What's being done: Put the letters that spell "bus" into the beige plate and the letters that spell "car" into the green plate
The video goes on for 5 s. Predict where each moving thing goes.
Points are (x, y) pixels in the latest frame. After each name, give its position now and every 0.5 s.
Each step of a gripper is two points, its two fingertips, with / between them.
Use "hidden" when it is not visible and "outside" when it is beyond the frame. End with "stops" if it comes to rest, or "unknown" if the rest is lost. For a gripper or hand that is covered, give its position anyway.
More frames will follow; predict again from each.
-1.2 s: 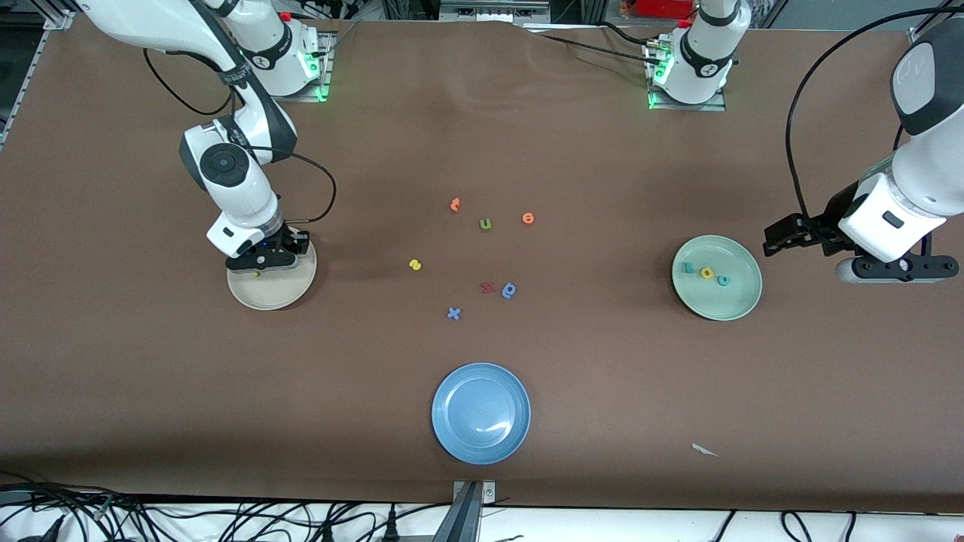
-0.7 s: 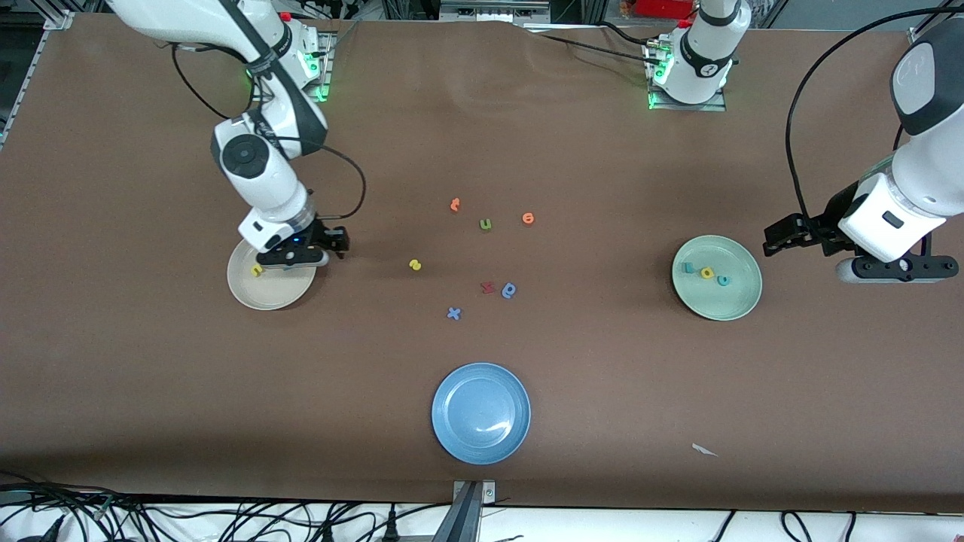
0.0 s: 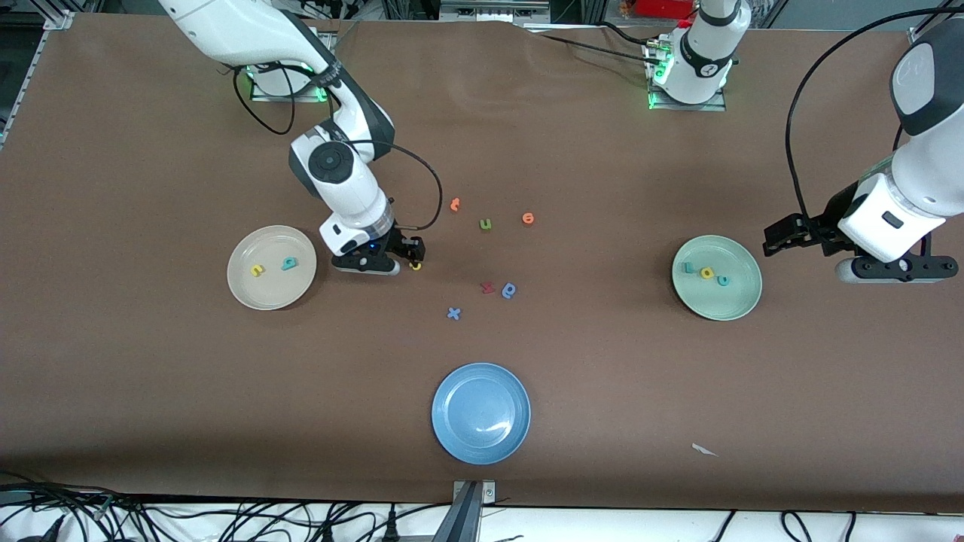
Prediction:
yellow letter s: (414, 265) (414, 265) (414, 265) (414, 265) (414, 265) (416, 264) (419, 263) (381, 264) (343, 264) (303, 254) (277, 246)
robot's right gripper: (386, 262)/(415, 264) (399, 267)/(427, 271) (407, 261)/(435, 266) (403, 265)/(428, 269) (408, 263)/(430, 267) (412, 264)/(428, 267) (415, 265)/(427, 267) (401, 266)/(414, 267) (331, 265)/(345, 266) (286, 251)/(299, 251) (262, 253)/(283, 251)

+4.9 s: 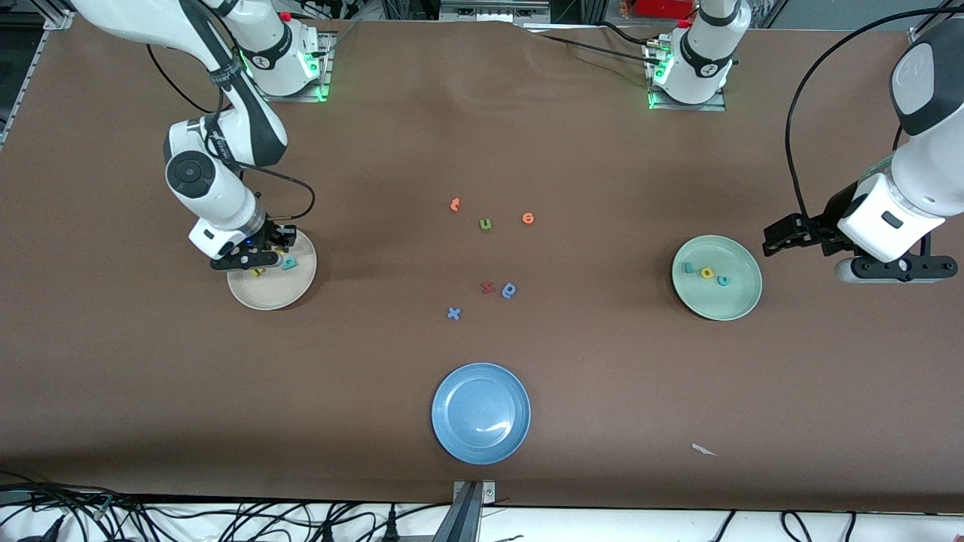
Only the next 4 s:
robot's right gripper: (270, 251)/(285, 250) (247, 255)/(286, 250) (228, 262)/(270, 259) (189, 258)/(238, 257) (117, 230)/(172, 230) (113, 222)/(170, 221) (108, 219)/(165, 218) (96, 218)/(154, 219) (91, 218)/(150, 219)

